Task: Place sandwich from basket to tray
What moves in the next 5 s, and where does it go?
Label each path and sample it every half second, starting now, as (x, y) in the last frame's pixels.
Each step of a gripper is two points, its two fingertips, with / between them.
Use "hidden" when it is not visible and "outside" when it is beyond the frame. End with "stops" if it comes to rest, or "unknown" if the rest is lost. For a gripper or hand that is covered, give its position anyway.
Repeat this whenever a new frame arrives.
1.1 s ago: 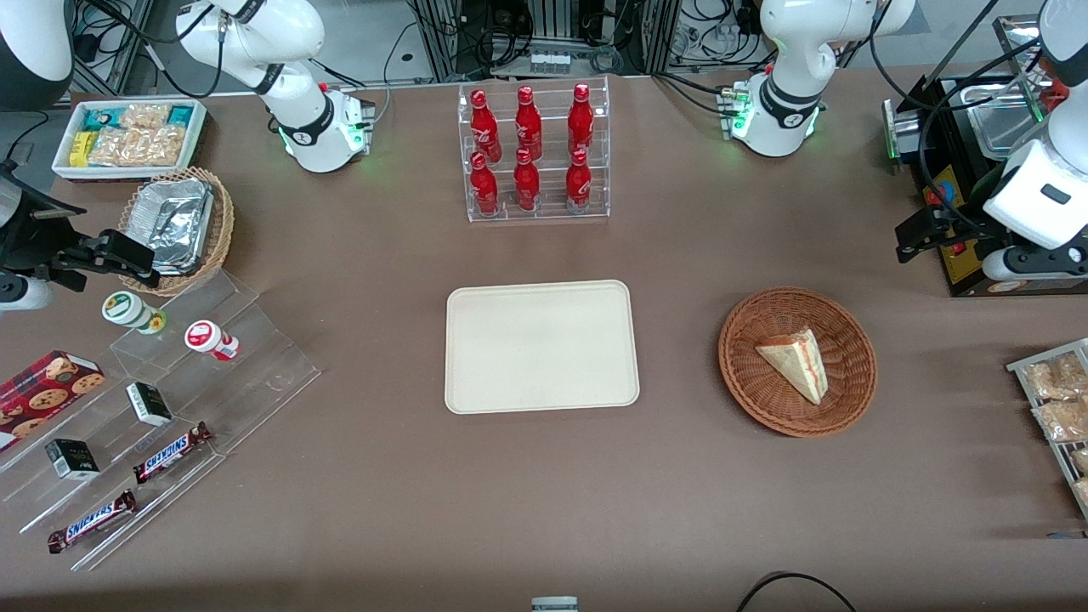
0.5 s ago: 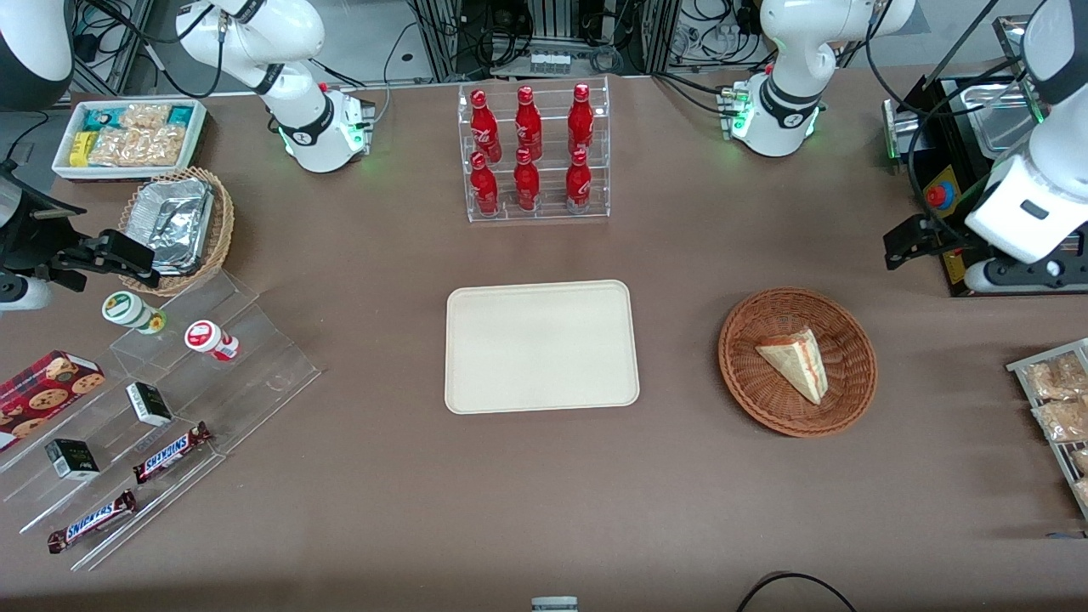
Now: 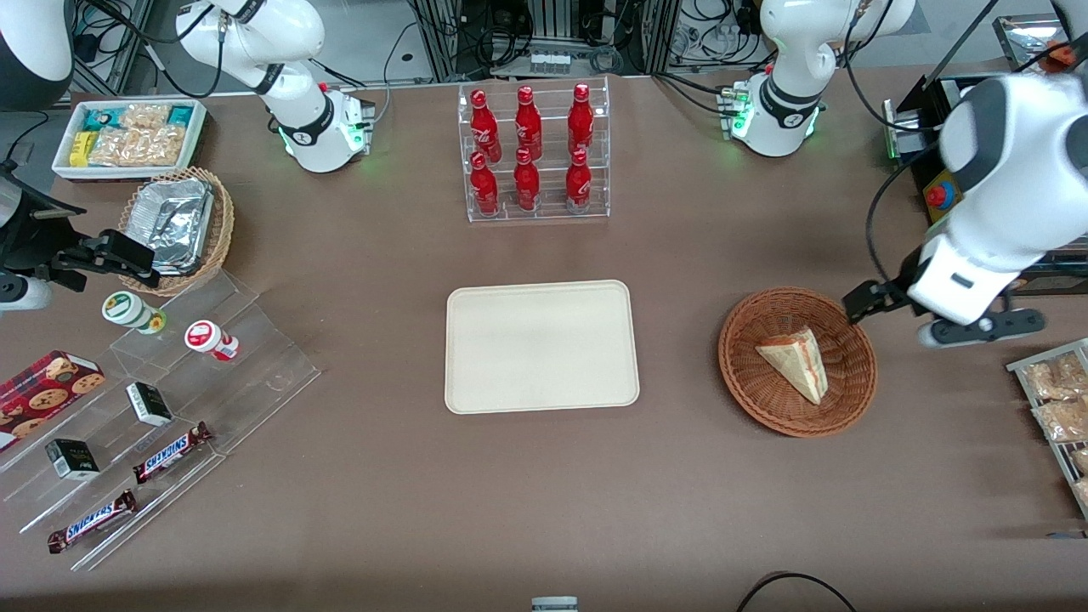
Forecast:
triangular sandwich: (796, 362) (796, 362) (796, 362) (796, 363) (784, 364) (747, 360) (658, 359) (576, 353) (545, 345) stops
gripper: (850, 321)/(909, 312) (809, 346)/(854, 328) (788, 358)/(827, 338) (781, 362)/(813, 345) (799, 356)/(812, 350) (770, 342)/(778, 339) (648, 334)/(657, 334) (565, 335)/(573, 335) (537, 329)/(545, 330) (534, 330)/(551, 332) (514, 336)/(562, 339)

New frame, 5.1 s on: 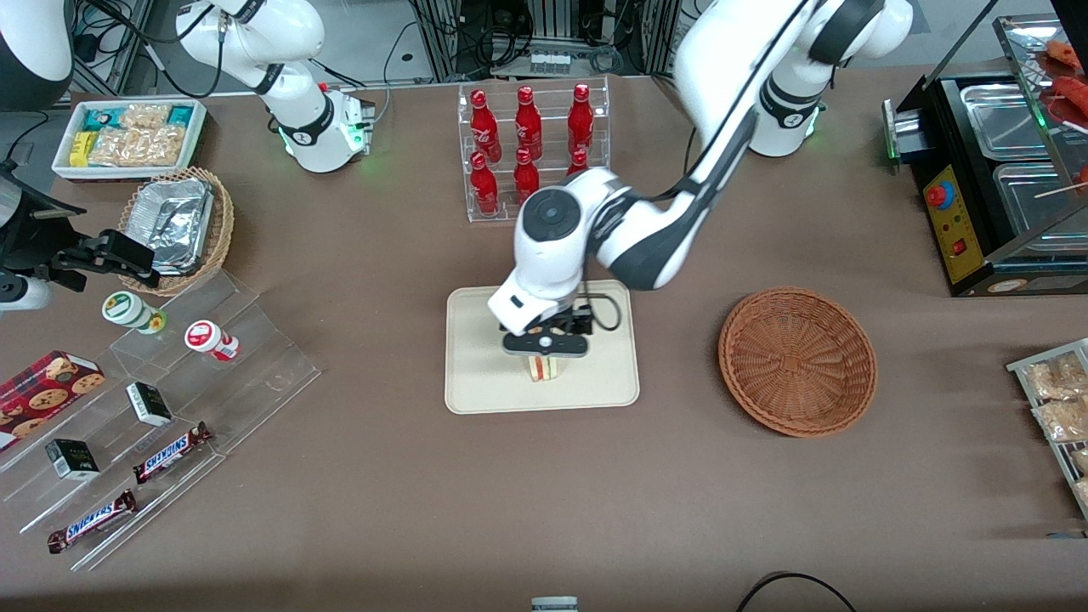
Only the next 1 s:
gripper: (522, 337)/(572, 339) (626, 333)/(684, 328) (748, 313)/(810, 315)

